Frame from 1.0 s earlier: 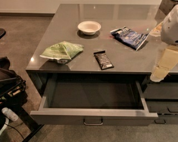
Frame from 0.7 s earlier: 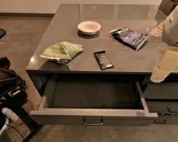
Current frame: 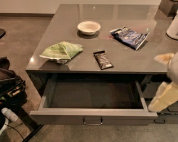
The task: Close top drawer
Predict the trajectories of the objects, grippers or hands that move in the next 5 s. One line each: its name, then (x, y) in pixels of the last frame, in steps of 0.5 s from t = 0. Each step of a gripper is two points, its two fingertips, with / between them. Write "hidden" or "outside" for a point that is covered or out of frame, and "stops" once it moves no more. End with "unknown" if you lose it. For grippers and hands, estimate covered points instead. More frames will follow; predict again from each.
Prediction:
gray drawer with metal handle: (94, 100) (94, 100) (94, 100) (94, 100) (94, 100) (94, 98) (94, 95) (94, 92) (94, 89) (94, 86) (93, 85)
robot gripper: (155, 58)/(150, 110) (150, 72)/(144, 109) (145, 85)/(138, 108) (142, 96)/(139, 104) (140, 114)/(139, 116) (135, 116)/(134, 118) (133, 114)/(132, 116) (128, 109)/(127, 112) (121, 103)/(120, 105) (117, 98)/(117, 100) (114, 93)/(113, 95)

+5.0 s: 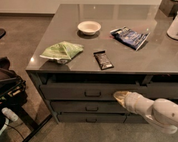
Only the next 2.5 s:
robot gripper: (114, 93)/(113, 95) (110, 91)/(109, 93) (109, 90)/(108, 92) (113, 101)/(113, 103) (118, 111)/(117, 113) (119, 113)/(118, 115)

